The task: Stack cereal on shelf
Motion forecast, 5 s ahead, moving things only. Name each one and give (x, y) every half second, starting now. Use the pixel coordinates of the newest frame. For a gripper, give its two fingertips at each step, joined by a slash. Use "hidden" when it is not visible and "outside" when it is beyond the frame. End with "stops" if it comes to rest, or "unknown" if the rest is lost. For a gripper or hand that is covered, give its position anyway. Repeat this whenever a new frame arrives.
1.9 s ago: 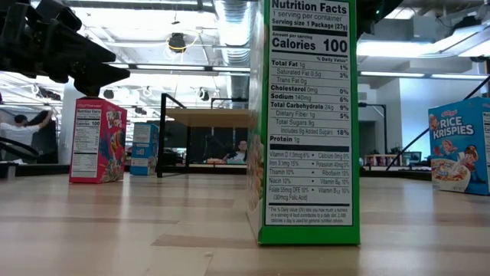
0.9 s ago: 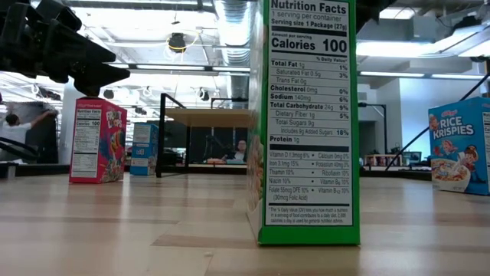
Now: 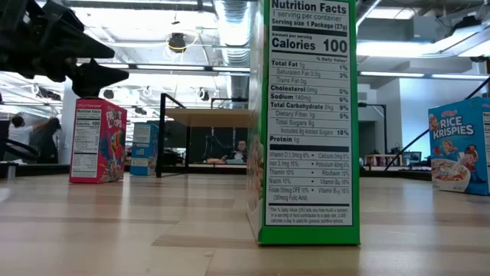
robot's left gripper: (127, 74)/(112, 54) (131, 51)/(126, 25) (120, 38)/(125, 18) (121, 27)/(133, 15) (129, 31)/(144, 23) (129, 80)/(147, 75) (134, 99)/(152, 96) (136, 116)/(155, 114) (137, 119)/(154, 116) (141, 121)/(158, 115) (133, 123)/(150, 119)
robot's right gripper: (273, 28)/(286, 49) (273, 24)/(286, 46) (274, 25)/(286, 46) (274, 25)/(286, 47) (274, 25)/(286, 47) (274, 20)/(286, 43) (275, 12)/(286, 38) (275, 10)/(287, 36) (278, 14)/(289, 39) stops

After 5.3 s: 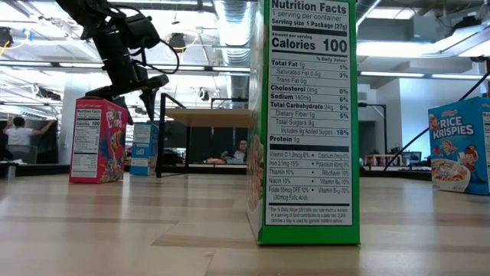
blue Rice Krispies box: (144, 149) (144, 149) (145, 149) (144, 149) (144, 149) (143, 149) (141, 148) (140, 143) (140, 132) (139, 118) (142, 103)
robot's left gripper: (134, 123)/(152, 119) (139, 131)/(156, 127) (138, 132)/(155, 129) (136, 133)/(150, 130) (138, 133)/(150, 130) (140, 133)/(151, 131) (140, 130)/(151, 128) (141, 122)/(151, 119) (140, 111)/(150, 107) (138, 95)/(148, 91) (137, 81)/(146, 76)

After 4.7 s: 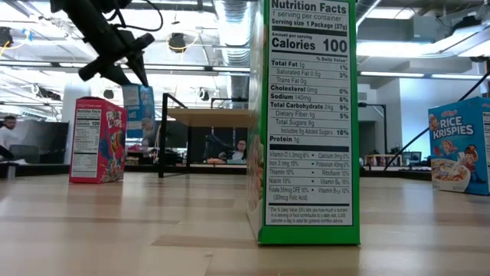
blue Rice Krispies box: (139, 111) (144, 98) (152, 78) (165, 64) (183, 63) (193, 73) (199, 78) (199, 78) (198, 79) (199, 82) (199, 84)
robot's left gripper: (136, 89)/(146, 85) (139, 78)/(148, 72) (145, 57)/(153, 50) (158, 43)/(165, 36) (178, 45)/(184, 39) (192, 52)/(196, 46) (198, 57)/(200, 51) (198, 56)/(200, 51) (197, 57)/(200, 51) (197, 65)/(201, 58) (196, 70)/(202, 64)

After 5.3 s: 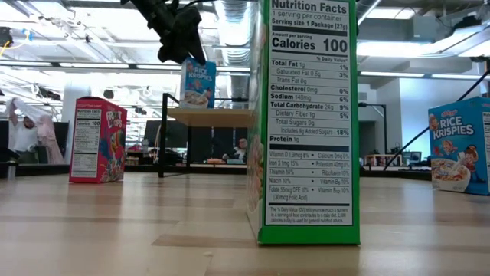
robot's left gripper: (197, 70)/(203, 63) (198, 54)/(204, 47) (192, 29)/(194, 19) (180, 63)/(181, 57) (182, 76)/(186, 73) (183, 76)/(189, 75) (186, 75)/(193, 73) (182, 86)/(190, 86) (180, 86)/(187, 87) (180, 83)/(187, 83) (174, 63)/(181, 58)

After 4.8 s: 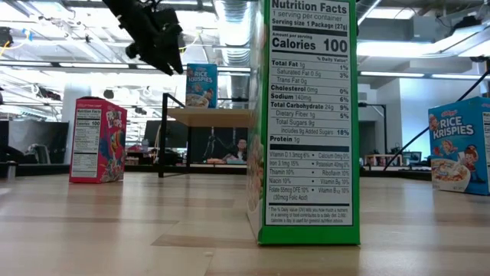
robot's left gripper: (172, 72)/(180, 71) (180, 63)/(183, 58) (194, 82)/(197, 80) (200, 84)/(205, 83) (197, 89)/(203, 88) (197, 88)/(203, 88) (195, 93)/(201, 92) (196, 101)/(203, 102) (195, 99)/(202, 100) (196, 96)/(204, 96) (202, 94)/(211, 92)

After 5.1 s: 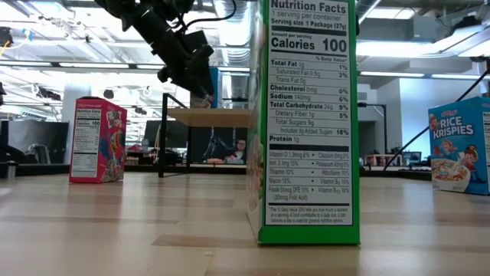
robot's left gripper: (202, 93)/(211, 91) (200, 94)/(209, 92) (203, 94)/(212, 90) (206, 100)/(216, 97) (209, 106)/(219, 103) (211, 102)/(221, 100) (211, 102)/(221, 99) (216, 96)/(226, 93) (212, 62)/(220, 55) (204, 22)/(208, 8) (200, 7)/outside
robot's right gripper: (281, 9)/(292, 36) (281, 9)/(292, 36) (281, 9)/(292, 36) (281, 9)/(292, 36) (281, 9)/(292, 36) (281, 9)/(292, 36) (281, 9)/(292, 36) (281, 9)/(292, 36) (278, 3)/(288, 31) outside/(288, 20) outside

